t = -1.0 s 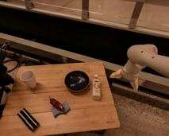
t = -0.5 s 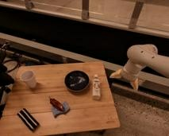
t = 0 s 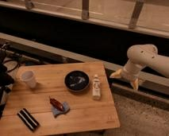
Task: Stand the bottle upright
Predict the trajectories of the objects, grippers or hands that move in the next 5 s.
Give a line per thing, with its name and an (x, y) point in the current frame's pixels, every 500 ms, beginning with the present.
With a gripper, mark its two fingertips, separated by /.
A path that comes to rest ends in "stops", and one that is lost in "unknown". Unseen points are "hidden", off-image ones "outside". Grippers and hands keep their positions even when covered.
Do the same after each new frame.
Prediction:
robot's right gripper: (112, 79)/(134, 89) (112, 79)/(134, 89) (112, 79)/(134, 89) (109, 78)/(131, 87) (106, 77)/(128, 86) (104, 77)/(126, 84) (102, 77)/(124, 83) (100, 77)/(122, 82) (98, 78)/(120, 81) (97, 80)/(119, 80) (96, 81)/(117, 79)

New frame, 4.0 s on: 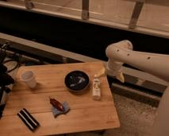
robot's right gripper: (98, 78)/(120, 81) (97, 80)/(119, 80) (96, 81)/(117, 79) (95, 82)/(116, 79) (95, 83)/(115, 78) (95, 84)/(114, 77) (94, 85)/(112, 77) (94, 86)/(112, 78) (92, 74)/(111, 69) (92, 76)/(111, 70) (91, 79)/(109, 71)

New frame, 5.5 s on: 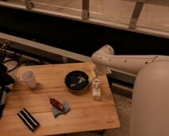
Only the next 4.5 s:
robot's right gripper: (90, 81)/(107, 73) (90, 80)/(107, 73) (90, 79)/(106, 74) (89, 82)/(106, 75) (89, 83)/(105, 76) (89, 82)/(105, 76) (90, 77)/(107, 74) (93, 76)/(110, 74) (91, 77)/(108, 74) (90, 78)/(106, 75)

